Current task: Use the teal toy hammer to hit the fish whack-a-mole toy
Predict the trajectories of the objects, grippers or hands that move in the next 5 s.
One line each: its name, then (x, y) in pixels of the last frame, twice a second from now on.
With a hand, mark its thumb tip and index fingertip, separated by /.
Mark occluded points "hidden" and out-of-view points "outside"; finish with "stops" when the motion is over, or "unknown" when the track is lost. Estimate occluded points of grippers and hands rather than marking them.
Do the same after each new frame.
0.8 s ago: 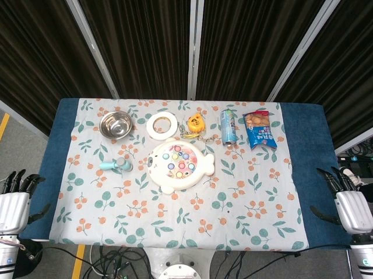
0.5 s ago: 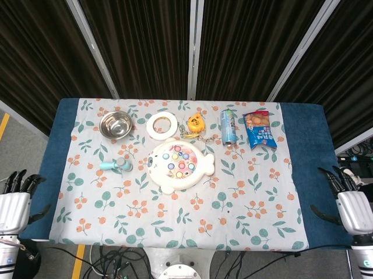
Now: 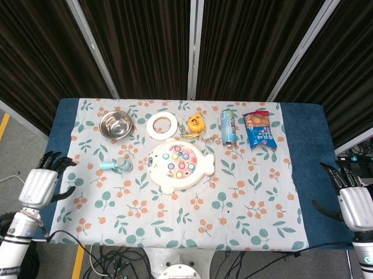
teal toy hammer: (117, 165) (117, 165) (117, 165) (117, 165) (117, 165) (117, 165) (118, 161) (127, 158) (144, 155) (155, 152) (158, 152)
left hand: (75, 187)/(76, 164) (117, 170)/(123, 151) (117, 172)/(120, 156) (117, 171)/(117, 160) (120, 170)/(118, 159) (119, 170)/(117, 160) (121, 165)/(119, 156) (129, 161)/(126, 154) (145, 159)/(144, 152) (156, 155)/(154, 148) (158, 155)/(156, 148)

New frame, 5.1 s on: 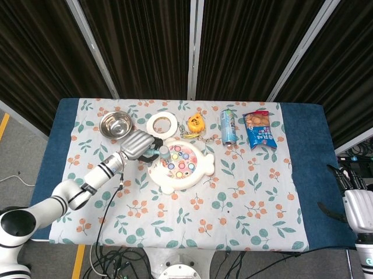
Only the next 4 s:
teal toy hammer: (158, 152) (158, 153) (159, 157) (155, 164) (134, 162) (123, 163) stops
left hand: (158, 155)/(156, 149) (158, 156)/(157, 150) (159, 159)/(157, 153) (155, 166)/(152, 160) (136, 164)/(133, 159) (126, 165)/(122, 159) (124, 165)/(121, 159) (123, 167)/(125, 158) (121, 169)/(128, 156)

